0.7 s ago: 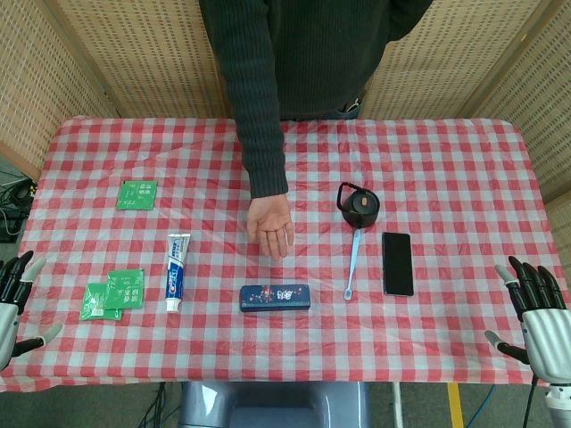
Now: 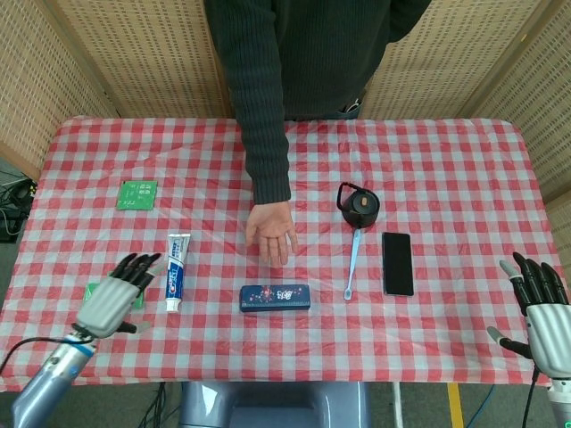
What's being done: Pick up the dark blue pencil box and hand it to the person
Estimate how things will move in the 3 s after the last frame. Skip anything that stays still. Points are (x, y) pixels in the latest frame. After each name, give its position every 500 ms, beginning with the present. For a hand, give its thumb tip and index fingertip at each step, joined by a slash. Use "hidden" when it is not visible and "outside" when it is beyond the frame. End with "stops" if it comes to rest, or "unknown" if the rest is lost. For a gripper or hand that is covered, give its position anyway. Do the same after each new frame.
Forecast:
dark blue pencil box: (275, 298) (275, 298) (275, 298) (275, 299) (269, 284) (267, 248) (269, 238)
left robot hand: (148, 325)/(164, 265) (228, 317)/(254, 259) (260, 317)/(282, 272) (266, 312)/(283, 276) (257, 298)/(273, 262) (256, 264)/(269, 225) (258, 259)/(278, 202)

